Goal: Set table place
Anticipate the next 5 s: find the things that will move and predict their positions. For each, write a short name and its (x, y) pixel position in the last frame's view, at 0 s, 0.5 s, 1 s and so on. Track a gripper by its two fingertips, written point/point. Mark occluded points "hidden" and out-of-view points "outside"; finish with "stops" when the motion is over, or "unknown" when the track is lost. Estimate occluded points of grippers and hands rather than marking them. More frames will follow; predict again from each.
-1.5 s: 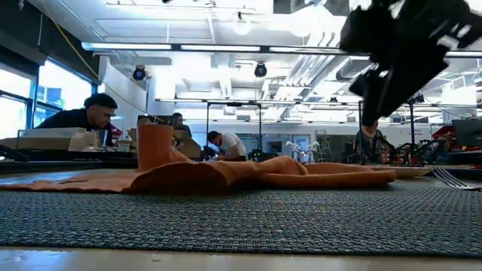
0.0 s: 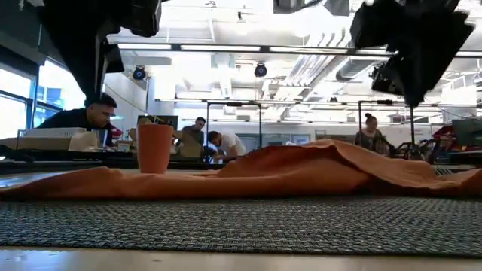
orange cloth napkin: (271, 176) (271, 176) (271, 176) (291, 170) (320, 160) (312, 149) (291, 123) (270, 97) (263, 83) (275, 87) (277, 104)
left gripper: (92, 104)/(99, 101) (77, 102)/(84, 100) (63, 100)/(70, 99) (58, 111)/(70, 112) (42, 149)/(56, 149) (9, 178)/(18, 176) outside outside outside outside outside
right gripper: (410, 107)/(416, 106) (418, 136)/(427, 135) (425, 165)/(438, 163) (443, 139)/(456, 137) (462, 72)/(474, 72) (462, 72)/(474, 71) outside outside outside outside outside

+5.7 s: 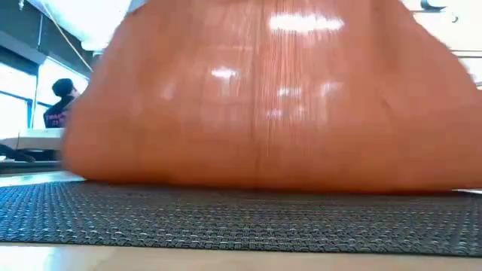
orange cloth napkin: (271, 99) (265, 75) (260, 102) (279, 114) (284, 89) (286, 86) (282, 105) (281, 122) (284, 153) (277, 122) (285, 150)
left gripper: outside outside outside outside outside outside outside outside (147, 104)/(152, 103) (96, 49)/(103, 47) (130, 101)/(136, 100)
right gripper: outside outside outside outside outside outside (435, 5)/(444, 8) (443, 50)/(451, 52) (426, 118)/(434, 118) (456, 55)/(466, 55) (429, 111)/(437, 111)

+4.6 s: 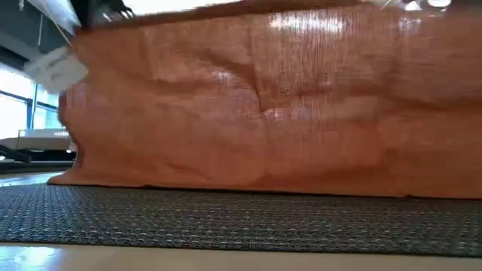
orange cloth napkin: (279, 104) (286, 161) (286, 166) (289, 175) (290, 181) (290, 181) (291, 181) (294, 181) (294, 181) (294, 182) (331, 160)
left gripper: (81, 32)/(89, 29) (142, 119)/(148, 118) (144, 129)/(149, 129) (83, 125)/(99, 129) (47, 139)/(72, 143) (47, 173)/(70, 172) (44, 187)/(62, 184) (45, 187)/(62, 185) (45, 187)/(62, 185) (45, 187)/(58, 185) (69, 120)/(78, 120)
right gripper: (471, 12)/(480, 12) (419, 135)/(426, 136) (407, 143)/(414, 143) (372, 107)/(379, 117) (377, 103)/(390, 109) (441, 145)/(456, 139) (480, 173)/(480, 172) (480, 181)/(480, 181) (480, 184)/(480, 184) (480, 190)/(480, 190) (480, 83)/(480, 83)

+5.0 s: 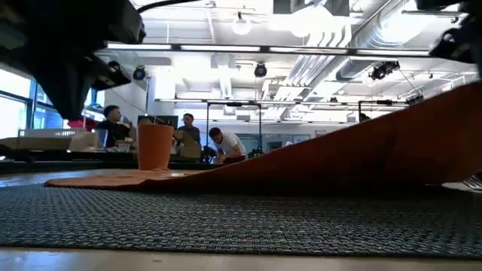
orange cloth napkin: (331, 160) (336, 161) (316, 134) (251, 122) (190, 168) (168, 157) (166, 148) (173, 148) (207, 151) (228, 109) (267, 117)
gray woven placemat: (241, 214) (243, 212) (245, 210) (246, 210) stops
left gripper: (69, 120)/(78, 120) (69, 155)/(78, 155) (69, 176)/(78, 176) outside (73, 113)/(82, 110) (107, 64)/(114, 61) (153, 17)/(158, 14) (154, 20)/(160, 17) (140, 21)/(146, 18) (126, 4)/(133, 2) (158, 17)/(164, 14)
right gripper: (480, 83)/(480, 83) (475, 84)/(480, 85) (471, 85)/(480, 86) outside (295, 112)/(301, 114) (281, 77)/(282, 94) (225, 57)/(243, 88) (92, 105)/(155, 130) (132, 206)/(200, 191) (189, 66)/(199, 63) (298, 11)/(308, 11)

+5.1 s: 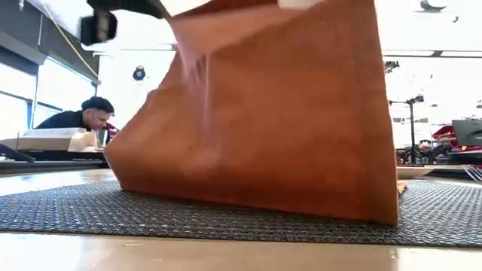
orange cloth napkin: (275, 119) (335, 154) (331, 135) (326, 130) (321, 125) (314, 124) (301, 137) (285, 140) (282, 160) (278, 180) (276, 187)
left gripper: (165, 20)/(170, 17) (221, 77)/(226, 71) (250, 80)/(255, 73) (225, 72)/(231, 66) (201, 64)/(207, 60) (188, 62)/(194, 59) (210, 81)/(216, 78) (186, 84)/(193, 80) (200, 112)/(207, 109) (213, 140)/(221, 137) (200, 155)/(212, 153)
right gripper: (320, 0)/(330, 0) (388, 87)/(398, 84) (346, 27)/(356, 25) (340, 17)/(350, 16) (333, 8)/(343, 7) (330, 12)/(340, 12) (335, 62)/(344, 60) (321, 75)/(331, 72) (343, 108)/(357, 104) (364, 142)/(382, 137) (353, 149)/(370, 151)

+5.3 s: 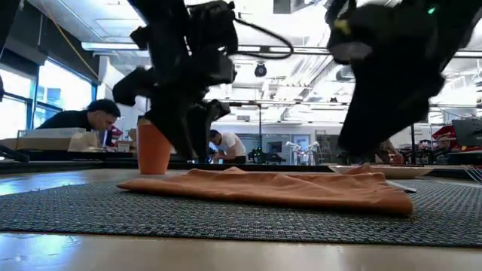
orange cloth napkin: (275, 190) (278, 190) (281, 190) (280, 173) (266, 135) (227, 134) (230, 174) (237, 175) (239, 175) (240, 175) (196, 161)
gray woven placemat: (249, 209) (249, 209) (249, 209) (249, 209) (249, 209) (249, 209) (249, 209) (249, 209) (250, 211) (252, 216) (250, 227)
left gripper: (188, 161)/(203, 161) (196, 169)/(211, 167) (204, 177)/(218, 174) (206, 156)/(218, 152) (195, 100)/(202, 97) (160, 99)/(169, 96) (125, 79)/(148, 69) (176, 82)/(197, 71) (225, 153)/(240, 145) (221, 177)/(235, 173) (209, 131)/(216, 128)
right gripper: (342, 149)/(357, 157) (346, 164)/(359, 169) (349, 179)/(360, 181) (349, 155)/(359, 155) (333, 90)/(343, 90) (296, 122)/(304, 122) (325, 160)/(333, 161) (347, 122)/(355, 124) (365, 96)/(372, 98) (370, 82)/(377, 84) (371, 87)/(377, 89)

